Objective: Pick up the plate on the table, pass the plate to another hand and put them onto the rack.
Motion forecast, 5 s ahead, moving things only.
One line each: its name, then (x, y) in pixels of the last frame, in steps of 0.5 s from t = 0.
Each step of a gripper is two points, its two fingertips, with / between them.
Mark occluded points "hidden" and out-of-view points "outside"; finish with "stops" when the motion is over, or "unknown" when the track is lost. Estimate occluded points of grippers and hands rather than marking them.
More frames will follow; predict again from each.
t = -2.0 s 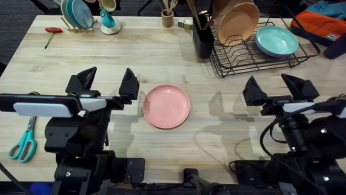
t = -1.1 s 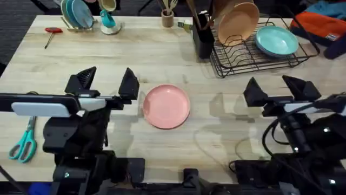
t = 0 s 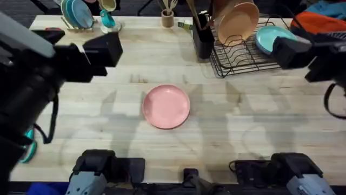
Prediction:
robot's left gripper: (63, 31)/(107, 31) (67, 25)/(109, 26) (76, 47)/(115, 48) (82, 71)/(119, 72) (87, 72)/(122, 73) (106, 78)/(134, 78) (122, 86)/(147, 87) (129, 91)/(152, 93) (130, 94)/(152, 95) (131, 94)/(153, 98) (136, 94)/(154, 98)
robot's right gripper: (282, 33)/(321, 31) (278, 26)/(316, 24) (268, 48)/(302, 46) (261, 69)/(292, 68) stops

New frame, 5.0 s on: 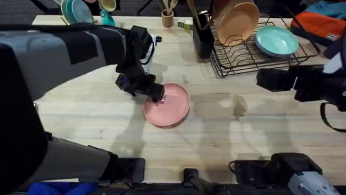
pink plate: (167, 105) (165, 104) (163, 104) (165, 96) (168, 94) (171, 89) (172, 79) (173, 68) (173, 62) stops
robot's left gripper: (136, 94)/(154, 98) (143, 96)/(148, 97) (146, 91)/(146, 91) (148, 80)/(148, 80) (152, 78)/(152, 78) (159, 67)/(159, 67) (164, 54)/(164, 54) (160, 47)/(160, 47) (152, 43)/(152, 42) stops
robot's right gripper: (261, 70)/(291, 70) (261, 70)/(291, 70) (256, 72)/(285, 72) (257, 59)/(287, 59) (257, 59)/(287, 59) (258, 56)/(285, 61) (243, 46)/(269, 48) (217, 52)/(239, 57) (214, 49)/(233, 63) (206, 53)/(225, 66) (197, 59)/(218, 70)

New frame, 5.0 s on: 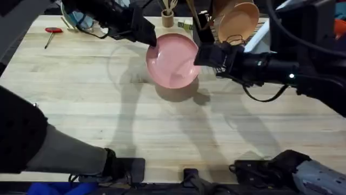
pink plate: (174, 61) (174, 61) (174, 61) (174, 61) (174, 61) (173, 61) (172, 60) (174, 60) (195, 48) (228, 27) (255, 13)
robot's left gripper: (154, 42)/(154, 42) (154, 42)/(154, 42) (154, 42)/(154, 42) (154, 42)/(154, 42) (154, 42)/(154, 42) (154, 42)/(154, 42) (145, 43)/(165, 39) (141, 39)/(162, 35) (114, 6)/outside (101, 1)/outside (101, 1)/outside
robot's right gripper: (197, 59)/(218, 70) (194, 58)/(214, 70) (194, 57)/(213, 70) (191, 60)/(206, 69) (192, 62)/(202, 68) (197, 65)/(197, 65) (196, 63)/(196, 63) (198, 58)/(198, 58) (212, 39)/(212, 39) (263, 1)/(263, 1) outside

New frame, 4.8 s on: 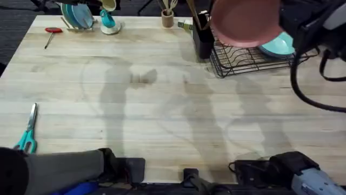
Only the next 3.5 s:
pink plate: (248, 15) (266, 11) (269, 11) (252, 18) (243, 30) (243, 32) stops
robot's right gripper: outside outside outside (260, 4)/(260, 4) (244, 16)/(244, 16) (239, 34)/(244, 5) (250, 18)/outside (268, 24)/(312, 1)

